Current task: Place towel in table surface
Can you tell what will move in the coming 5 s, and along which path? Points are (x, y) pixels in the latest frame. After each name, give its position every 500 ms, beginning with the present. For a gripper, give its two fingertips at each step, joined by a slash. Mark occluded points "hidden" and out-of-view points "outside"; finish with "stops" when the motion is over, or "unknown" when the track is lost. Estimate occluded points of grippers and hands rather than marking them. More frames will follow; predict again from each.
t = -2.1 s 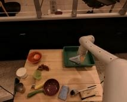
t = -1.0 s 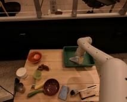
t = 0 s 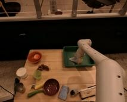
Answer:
light blue-grey towel: (75, 60) (74, 60) (72, 60) (70, 60) (69, 59) (67, 59) (66, 60) (65, 61) (64, 62) (63, 63) (62, 65)
robot's right gripper: (78, 63)/(76, 61) (78, 62)/(77, 62) (78, 60)/(78, 60) (78, 57)/(78, 56) (76, 57)/(76, 56) (73, 58)/(72, 58) (68, 60)/(68, 59) (64, 61)/(64, 60) (62, 62)/(61, 61) (61, 63)/(60, 62) (61, 64)/(60, 64)

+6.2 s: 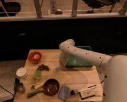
light blue-grey towel: (60, 68) (60, 68) (61, 68) (61, 69) (61, 69) (61, 69) (61, 69) (61, 69) (61, 70) (61, 70) (60, 71)
robot's right gripper: (62, 67)/(61, 66) (62, 67)/(62, 67) (63, 67)/(62, 67) (63, 67)/(62, 67) (63, 67)/(62, 67) (63, 67)/(62, 67) (63, 67)/(63, 67) (63, 67)/(63, 67) (64, 67)/(63, 67) (63, 68)/(63, 68) (62, 70)/(61, 69)

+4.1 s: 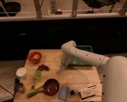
light blue-grey towel: (61, 70) (61, 70) (60, 71) (60, 72) stops
robot's right gripper: (64, 67)/(63, 67) (63, 68)/(62, 68) (63, 70)/(60, 70) (66, 71)/(56, 70) (67, 71)/(54, 70) (67, 71)/(54, 69) stops

